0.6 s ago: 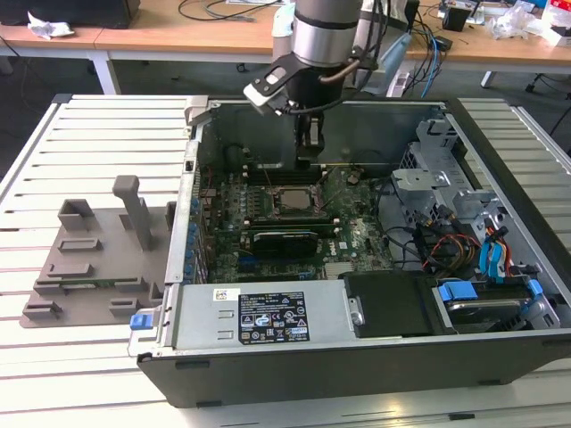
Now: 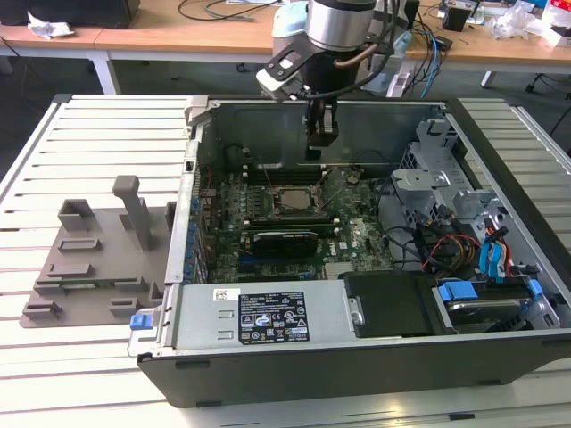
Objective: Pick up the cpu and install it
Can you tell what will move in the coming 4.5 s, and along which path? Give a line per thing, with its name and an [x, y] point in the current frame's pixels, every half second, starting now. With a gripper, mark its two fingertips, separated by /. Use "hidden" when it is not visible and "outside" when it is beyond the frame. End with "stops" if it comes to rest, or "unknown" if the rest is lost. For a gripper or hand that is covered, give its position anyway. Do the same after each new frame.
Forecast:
metal CPU socket load plate: [325, 186] [325, 186] [324, 186] [320, 185] [317, 184] [309, 189] [300, 196] [296, 199] stops
gripper: [313, 159]/[313, 159] [345, 165]/[345, 165] [351, 171]/[351, 171] [345, 174]/[345, 174] [336, 174]/[336, 174] [331, 175]/[331, 174] [325, 175]/[325, 174] [318, 178]/[318, 177] [299, 184]/[299, 184] [287, 192]/[287, 192]

